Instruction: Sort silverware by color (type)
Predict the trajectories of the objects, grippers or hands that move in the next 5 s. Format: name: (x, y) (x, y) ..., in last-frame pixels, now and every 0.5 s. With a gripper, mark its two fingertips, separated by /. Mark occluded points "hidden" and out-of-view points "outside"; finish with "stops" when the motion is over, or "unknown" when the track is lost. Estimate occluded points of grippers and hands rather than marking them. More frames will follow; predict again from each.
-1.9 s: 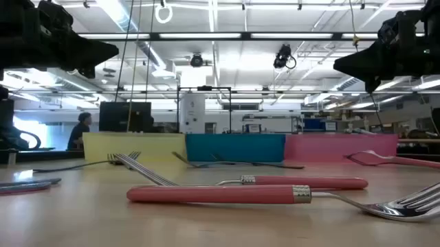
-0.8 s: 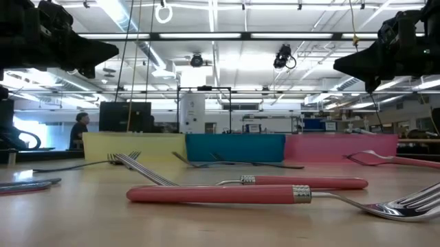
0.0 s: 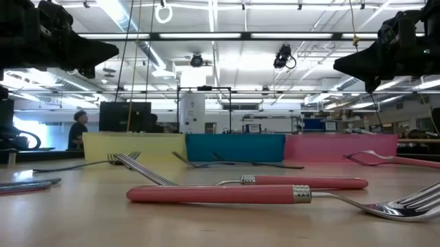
robot's left gripper: (119, 51)/(117, 49) (119, 51)/(117, 49) (119, 50)/(117, 48) (119, 48)/(117, 47) (118, 45)/(117, 43) (118, 41)/(116, 39) (120, 43)/(119, 40) (120, 46)/(119, 44) (120, 46)/(119, 44) (120, 45)/(119, 44) (120, 40)/(119, 38)
robot's right gripper: (335, 64)/(334, 68) (335, 64)/(334, 68) (335, 64)/(334, 68) (334, 58)/(333, 62) (334, 57)/(334, 61) (334, 58)/(334, 61) (331, 59)/(331, 63) (330, 49)/(329, 55) (330, 49)/(330, 55) (330, 49)/(330, 55) (331, 42)/(331, 49)

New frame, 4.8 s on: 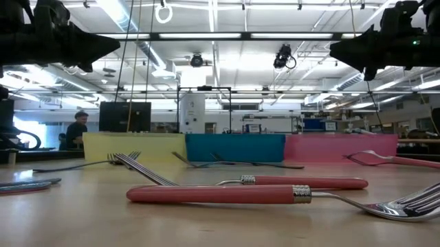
dark metal fork: (256, 163) (256, 163) (256, 163) (256, 163) (256, 163) (256, 163) (256, 163) (255, 163) (256, 163) (259, 159) (263, 153)
robot's left gripper: (120, 44)/(119, 42) (120, 41)/(119, 39) (119, 40)/(119, 38) (118, 34)/(117, 31) (122, 31)/(121, 29) (138, 66)/(138, 65) (141, 64)/(141, 63) (142, 63)/(142, 61) (144, 57)/(144, 56) (145, 51)/(145, 50) (145, 51)/(145, 50)
robot's right gripper: (330, 48)/(330, 55) (330, 46)/(331, 54) (330, 46)/(330, 53) (317, 38)/(317, 46) (274, 78)/(278, 83) (244, 120)/(249, 124) (238, 145)/(243, 148) (236, 163)/(240, 164) (239, 165)/(242, 165) (243, 167)/(243, 167) (243, 156)/(243, 156)

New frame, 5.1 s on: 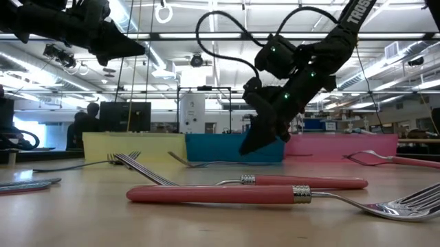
dark metal fork: (264, 152) (288, 144) (311, 135) (330, 128) hidden hidden hidden hidden hidden hidden hidden
robot's left gripper: (145, 52)/(145, 50) (144, 54)/(145, 52) (145, 52)/(145, 51) (144, 53)/(145, 52) (144, 54)/(145, 52) (144, 53)/(145, 52) (144, 54)/(145, 53) (144, 56)/(145, 54) (144, 67)/(145, 65) (143, 71)/(143, 67) (116, 37)/(115, 31)
robot's right gripper: (241, 151)/(242, 151) (261, 113)/(261, 113) (306, 119)/(307, 119) (314, 136)/(315, 136) (320, 149)/(320, 149) (322, 151)/(323, 151) (319, 150)/(322, 149) (297, 118)/(300, 120) (289, 105)/(292, 109) (282, 98)/(283, 103) (285, 96)/(285, 102)

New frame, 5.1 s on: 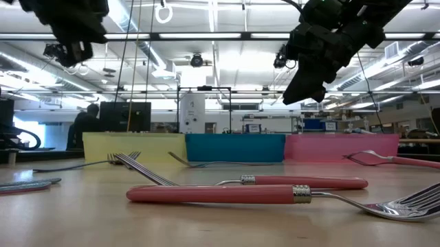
robot's left gripper: (106, 38)/(105, 32) (87, 62)/(85, 57) (61, 81)/(53, 70) (10, 93)/outside outside outside outside outside outside outside outside
robot's right gripper: (285, 96)/(285, 102) (286, 90)/(286, 96) (288, 84)/(288, 90) (288, 83)/(289, 89) (287, 83)/(289, 89) (292, 83)/(293, 89) stops

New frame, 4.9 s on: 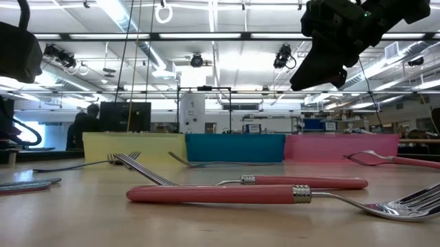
silver fork: (14, 184) (15, 183) (56, 145) (100, 113) (139, 106) (151, 116) hidden hidden hidden hidden hidden
robot's left gripper: outside outside outside (108, 104)/(108, 104) (131, 110)/(131, 110) (149, 118)/(149, 118) (156, 139)/(156, 139) (145, 155)/(145, 155) (145, 154)/(146, 154) (167, 134)/(167, 133) (171, 107)/(170, 105)
robot's right gripper: (292, 83)/(294, 89) (292, 83)/(294, 89) (292, 83)/(294, 89) (291, 82)/(292, 88) (285, 83)/(287, 88) (278, 91)/(280, 93) (278, 99)/(281, 100) (281, 104)/(284, 104) (282, 105)/(285, 105) (312, 117)/(316, 120) (309, 87)/(307, 97)

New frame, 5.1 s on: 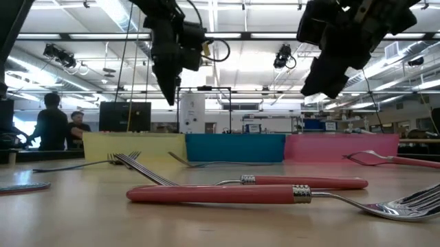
pink-handled fork: (245, 179) (245, 179) (245, 179) (241, 178) (241, 178) (251, 171) (259, 164) (256, 165) (254, 167) stops
robot's left gripper: (172, 103)/(171, 100) (165, 95)/(162, 90) (152, 90)/(150, 85) (145, 89)/(143, 84) (146, 89)/(143, 84) (144, 89)/(140, 84) (147, 83)/(144, 78) (147, 86)/(146, 82) (153, 88)/(151, 84) (155, 88)/(153, 84) (156, 88)/(155, 84)
robot's right gripper: (306, 84)/(303, 94) (284, 108)/(275, 116) (249, 118)/(238, 125) (251, 173)/(237, 171) (258, 193)/(251, 190) (259, 179)/(256, 178) (254, 125)/(254, 125) (255, 119)/(252, 121) (259, 153)/(249, 155) (262, 162)/(252, 161) (268, 180)/(257, 177)

